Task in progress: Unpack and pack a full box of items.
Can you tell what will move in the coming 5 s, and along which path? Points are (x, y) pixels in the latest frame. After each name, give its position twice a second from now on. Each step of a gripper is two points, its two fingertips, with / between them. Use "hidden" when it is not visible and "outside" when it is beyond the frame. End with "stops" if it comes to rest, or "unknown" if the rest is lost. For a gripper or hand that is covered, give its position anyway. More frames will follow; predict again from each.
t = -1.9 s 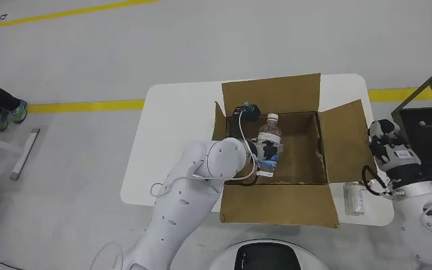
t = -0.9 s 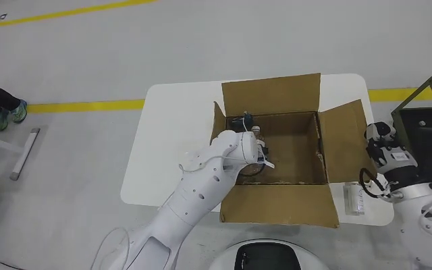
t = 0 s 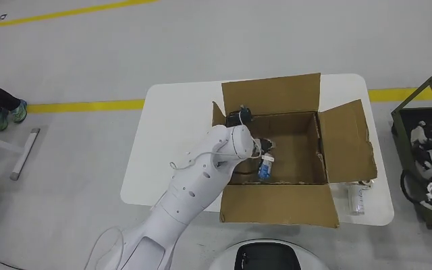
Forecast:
small white spray bottle: (356, 195) (356, 195) (356, 195) (356, 195) (356, 195) (356, 195) (356, 195) (359, 187) (350, 154) (333, 129) (278, 140)
robot's left gripper: (238, 151)/(277, 145) (236, 134)/(280, 138) (208, 118)/(255, 127) (179, 119)/(224, 118) stops
robot's right gripper: (414, 127)/(414, 127) (418, 175)/(419, 175) (406, 181)/(407, 181) (366, 188)/(387, 195) (350, 190)/(373, 196) (352, 191)/(377, 197) (348, 193)/(371, 199) (353, 186)/(362, 189) (410, 130)/(416, 134) (311, 135)/(318, 135) (259, 146)/(266, 147)

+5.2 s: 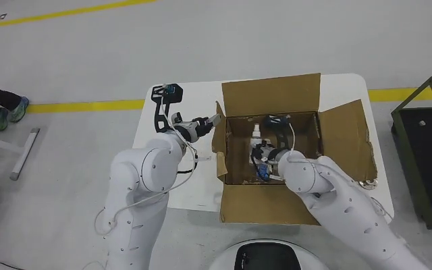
small white spray bottle: (256, 144) (245, 151) stops
robot's right gripper: (250, 146)/(258, 147) (237, 143)/(261, 147) (331, 111)/(364, 116) (417, 160)/outside (382, 179)/outside (375, 179)/outside (361, 175)/(413, 177) (365, 178)/(390, 179) (363, 181)/(385, 181) stops

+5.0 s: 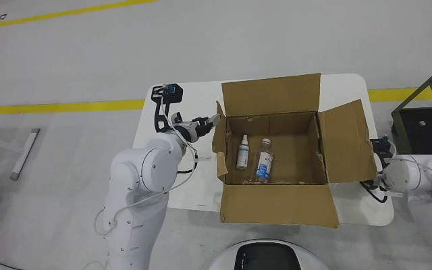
round metal flange: (367, 181) (367, 181) (367, 181) (371, 166) (381, 120) (308, 153) (287, 163) (287, 166) stops
robot's right gripper: (362, 182)/(382, 182) (362, 180)/(385, 180) (365, 181)/(379, 182) (371, 171)/(376, 172) (382, 119)/(385, 120) (305, 152)/(308, 151) (286, 163)/(290, 162) (279, 162)/(293, 158) (372, 92)/(372, 92) (400, 123)/(401, 123) (372, 129)/(372, 129)

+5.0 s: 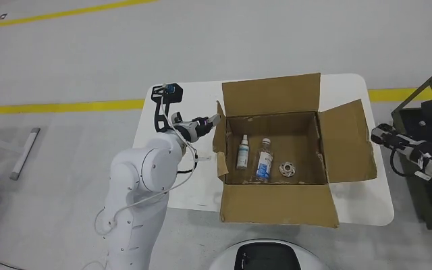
robot's left gripper: (178, 120)/(221, 117) (178, 120)/(221, 117) (178, 120)/(221, 117) (164, 121)/(200, 117) (213, 135)/(214, 135) (244, 144)/(244, 144) (235, 145)/(246, 147) (195, 148)/(234, 157) (186, 150)/(226, 158) (177, 153)/(214, 173) (179, 188)/(212, 210)
robot's right gripper: (372, 129)/(372, 129) (323, 131)/(323, 131) (295, 159)/(295, 159) (337, 104)/(337, 104) (331, 89)/(331, 89) (308, 91)/(308, 91) (311, 91)/(311, 91) (307, 109)/(307, 109) (304, 126)/(304, 126) (301, 127)/(301, 127) (299, 128)/(299, 128)

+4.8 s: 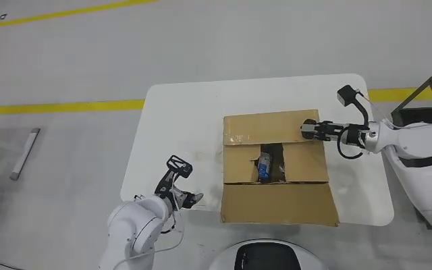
clear tape strip: (219, 157) (219, 157) (219, 157) (219, 157) (219, 157) (219, 157) (219, 157) (219, 157) (219, 157) (214, 148) (216, 141)
robot's left gripper: (169, 177)/(203, 198) (191, 184)/(224, 209) (196, 159)/(232, 184) (197, 146)/(234, 166) (194, 147)/(231, 165) (185, 151)/(221, 166) (173, 155)/(211, 167) (184, 158)/(216, 177) (188, 140)/(221, 159) (182, 132)/(219, 146) (186, 119)/(227, 134)
robot's right gripper: (299, 128)/(299, 128) (300, 125)/(300, 125) (299, 119)/(299, 119) (301, 103)/(302, 102) (288, 122)/(289, 122) (284, 129)/(285, 129) (287, 127)/(287, 127) stops

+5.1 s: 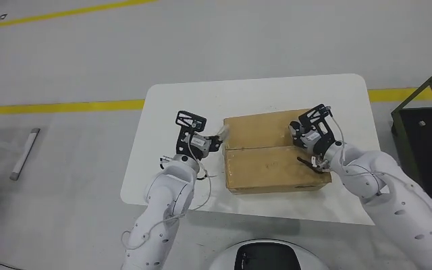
clear tape strip: (217, 139) (234, 136) (250, 138) (265, 142) (273, 144) stops
robot's left gripper: (188, 117)/(230, 132) (210, 103)/(252, 126) (238, 100)/(275, 129) (267, 101)/(299, 135) (276, 98)/(310, 131) (215, 105)/(258, 128) (155, 135)/(202, 149) stops
robot's right gripper: (288, 127)/(288, 127) (309, 103)/(309, 103) (349, 96)/(349, 96) (379, 104)/(379, 104) (384, 106)/(384, 106) (344, 106)/(344, 106) (288, 129)/(289, 129) (283, 132)/(283, 132) (228, 141)/(228, 141) (234, 145)/(235, 145) (251, 140)/(251, 140)

